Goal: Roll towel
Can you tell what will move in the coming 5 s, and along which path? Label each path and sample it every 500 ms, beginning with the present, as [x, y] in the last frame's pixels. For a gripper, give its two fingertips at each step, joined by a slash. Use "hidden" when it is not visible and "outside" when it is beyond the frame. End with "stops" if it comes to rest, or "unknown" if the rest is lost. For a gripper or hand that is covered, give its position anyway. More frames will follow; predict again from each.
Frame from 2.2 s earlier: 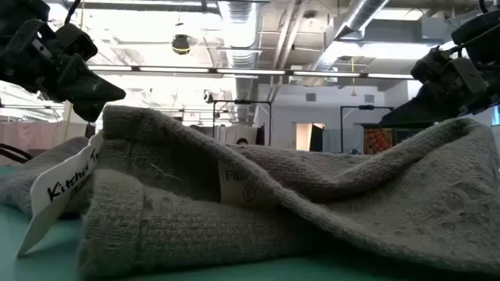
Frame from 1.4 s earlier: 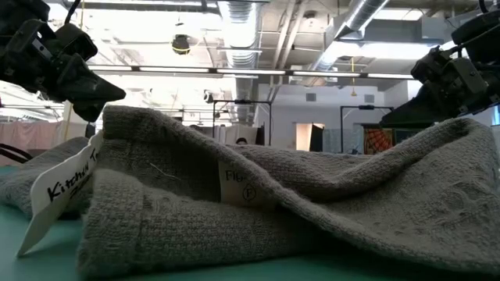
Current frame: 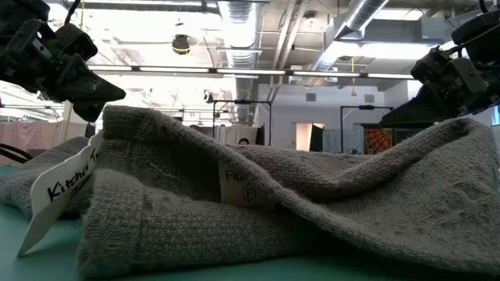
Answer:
grey kitchen towel: [270, 195] [270, 195] [270, 195] [270, 195] [270, 196] [270, 197] [270, 198] [270, 199] [272, 199] [271, 175] [249, 101]
left gripper: [125, 94]/[94, 122] [116, 62]/[119, 81] [107, 30]/[143, 41] [106, 42]/[154, 55] [107, 65]/[160, 83] [110, 64]/[166, 87] [114, 26]/[171, 56] [116, 39]/[169, 64] [112, 128]/[159, 130] [109, 199]/[150, 183] outside
right gripper: [380, 125]/[383, 119] [376, 116]/[380, 109] [373, 107]/[376, 98] [385, 97]/[390, 86] [400, 87]/[408, 73] [408, 83]/[417, 68] [404, 91]/[413, 76] [402, 96]/[411, 82] [402, 96]/[409, 83] [402, 97]/[409, 84] outside

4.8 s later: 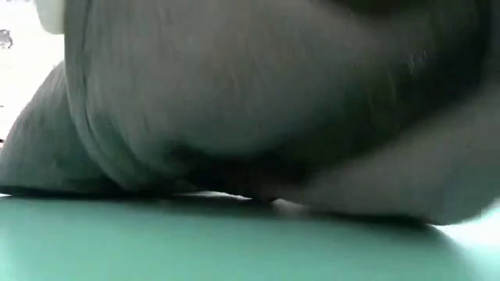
grey kitchen towel: [262, 101] [230, 101] [187, 113] [184, 108] [191, 91] [235, 112] [312, 126] [345, 150] [290, 161] [235, 171] [191, 181]
right gripper: outside [383, 84]/[387, 66] [366, 193]/[422, 208] [379, 213]/[393, 218] outside outside outside outside outside outside [266, 79]/[276, 74]

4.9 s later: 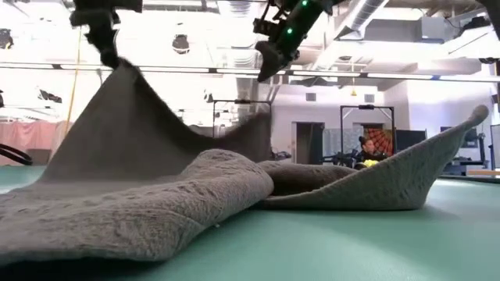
grey kitchen towel: [191, 180] [191, 187] [191, 187] [215, 195] [248, 195] [264, 196] [268, 197] [274, 191] [277, 187] stops
left gripper: [112, 67]/[117, 66] [91, 108]/[97, 107] [92, 112]/[98, 111] [92, 112]/[98, 111] [88, 111]/[93, 110] [74, 122]/[79, 120] [61, 130]/[67, 128] [52, 129]/[57, 128] [49, 129]/[55, 127] [53, 129]/[58, 128] [56, 130]/[61, 128]
right gripper: [259, 82]/[264, 78] [294, 67]/[322, 59] [364, 165]/[375, 167] [386, 184]/[393, 186] [343, 130]/[348, 130] [352, 138]/[358, 138] [392, 174]/[400, 175] [431, 176]/[438, 176] outside outside outside

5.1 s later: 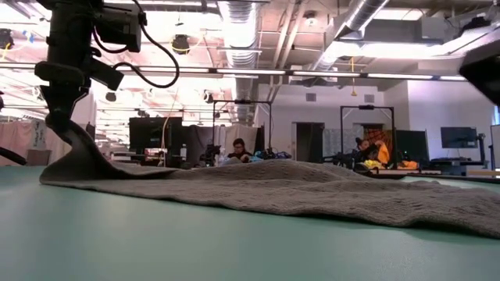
grey kitchen towel: [277, 187] [281, 189] [319, 137] [324, 123] [328, 113] [309, 105] [320, 125] [309, 151] [331, 126] [258, 59] [297, 124]
left gripper: [56, 130]/[62, 128] [55, 130]/[60, 128] [105, 74]/[111, 71] [90, 62]/[95, 60] [67, 48]/[71, 45] [35, 45]/[39, 41] [71, 55]/[76, 52] [108, 79]/[112, 76] [142, 35]/[146, 32] outside [78, 32]/[82, 29]

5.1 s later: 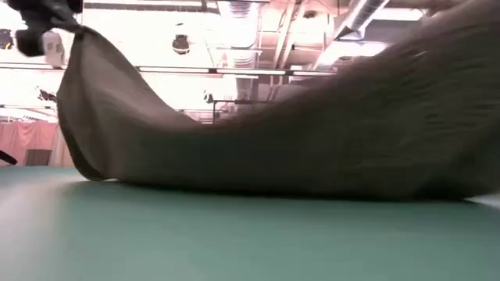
grey kitchen towel: [305, 137] [292, 140] [292, 103] [280, 78] [287, 124] [267, 162] [272, 161] [300, 144] [295, 158] [284, 169] [281, 174]
left gripper: [78, 32]/[82, 29] [74, 13]/[79, 10] outside outside [94, 2]/[98, 0] [43, 27]/[49, 23] [39, 57]/[46, 53] [74, 73]/[80, 70] [88, 85]/[93, 82] [110, 96]/[115, 94] [128, 97]/[133, 95]

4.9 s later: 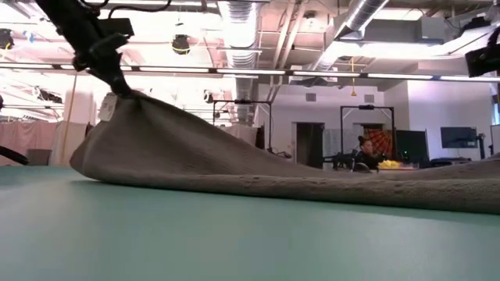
grey kitchen towel: [281, 173] [281, 175] [281, 173] [285, 170] [285, 176] [288, 181] [293, 187] stops
left gripper: [126, 97]/[131, 94] [137, 99]/[142, 97] [143, 101]/[148, 98] [145, 111]/[151, 109] [150, 118]/[155, 116] [142, 121]/[148, 119] [128, 130]/[134, 128] [121, 147]/[126, 145] [112, 172]/[117, 171] [105, 175]/[113, 174] [145, 140]/[153, 137]
right gripper: outside outside outside outside outside outside [474, 148]/[484, 151] [483, 199]/[495, 201] outside outside outside

